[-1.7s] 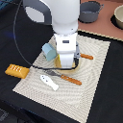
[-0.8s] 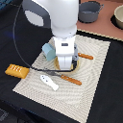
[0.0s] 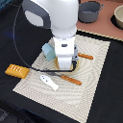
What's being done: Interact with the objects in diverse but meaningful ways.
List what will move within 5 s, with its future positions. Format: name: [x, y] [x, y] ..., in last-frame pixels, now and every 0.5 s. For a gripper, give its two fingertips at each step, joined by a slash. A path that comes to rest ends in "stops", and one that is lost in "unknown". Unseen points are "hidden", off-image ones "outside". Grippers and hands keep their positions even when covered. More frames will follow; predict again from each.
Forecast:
yellow cheese wedge: hidden hidden hidden [83, 36] [80, 38] [78, 40] [77, 42] stops
gripper: [65, 62]/[64, 54] [70, 62]/[70, 53] [77, 50]/[78, 41] [83, 38]/[82, 30] [82, 37]/[81, 30] [78, 43]/[76, 36] [80, 44]/[79, 33] [83, 35]/[83, 24] [74, 34]/[76, 23] [64, 40]/[68, 28] [62, 44]/[61, 31]

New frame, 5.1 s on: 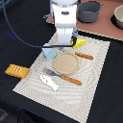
light blue milk carton: [49, 52] [49, 52] [49, 52] [49, 52] [49, 52] [49, 52] [49, 52] [49, 51] [49, 49] [47, 40] [44, 33]
gripper: [62, 45]/[60, 32] [57, 46]/[55, 33] [51, 48]/[50, 35] [50, 51]/[49, 38] [50, 53]/[49, 40] [50, 53]/[47, 41] [50, 54]/[47, 41] [50, 53]/[47, 42] [49, 51]/[47, 43] [47, 39]/[45, 31] [45, 33]/[42, 26]

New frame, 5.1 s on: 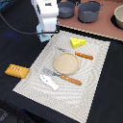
light blue milk carton: [44, 32] [42, 31] [42, 33] stops
gripper: [45, 33]/[42, 25] [43, 31]/[40, 24] [43, 33]/[40, 27] [45, 31]/[40, 23] [44, 21]/[38, 13] [32, 32]/[28, 22] [20, 43]/[17, 32] [16, 53]/[15, 39] [12, 59]/[19, 45] [10, 64]/[18, 49] [12, 68]/[20, 53]

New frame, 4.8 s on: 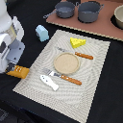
toy bread loaf: [17, 71] [17, 71] [17, 71] [17, 71] [17, 72] [16, 72] [15, 67] [21, 58] [34, 51] [48, 53] [60, 58]
gripper: [11, 66]/[19, 51] [13, 70]/[21, 55] [14, 74]/[22, 59] [15, 76]/[22, 61] [15, 77]/[21, 65] [15, 76]/[20, 67] [11, 72]/[17, 63] [17, 62]/[23, 52] [30, 53]/[35, 43] [46, 57]/[49, 47] [59, 63]/[63, 53]

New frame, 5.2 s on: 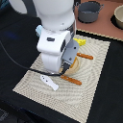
toy bread loaf: [65, 59] [69, 54] [68, 56] [66, 59] [66, 61] [67, 62] stops
gripper: [63, 63]/[67, 54] [69, 58]/[72, 49] [68, 59]/[71, 51] [65, 62]/[69, 54] [66, 63]/[70, 55] [66, 65]/[71, 56] [70, 65]/[76, 51] [77, 54]/[84, 41] [83, 45]/[87, 32] [84, 39]/[85, 28] [83, 40]/[81, 29]

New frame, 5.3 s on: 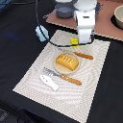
yellow cheese wedge: [77, 42] [77, 42] [77, 42] [77, 42] [78, 40] [79, 38] [83, 29] [80, 21] [77, 16] [74, 12] [73, 7]
gripper: [81, 42]/[79, 31] [77, 44]/[75, 33] [75, 44]/[74, 34] [75, 45]/[74, 35] [75, 44]/[74, 37] [79, 42]/[78, 36] [86, 30]/[85, 25] [84, 21]/[82, 16] [78, 18]/[76, 13] [76, 14]/[75, 9] [75, 6]/[72, 2]

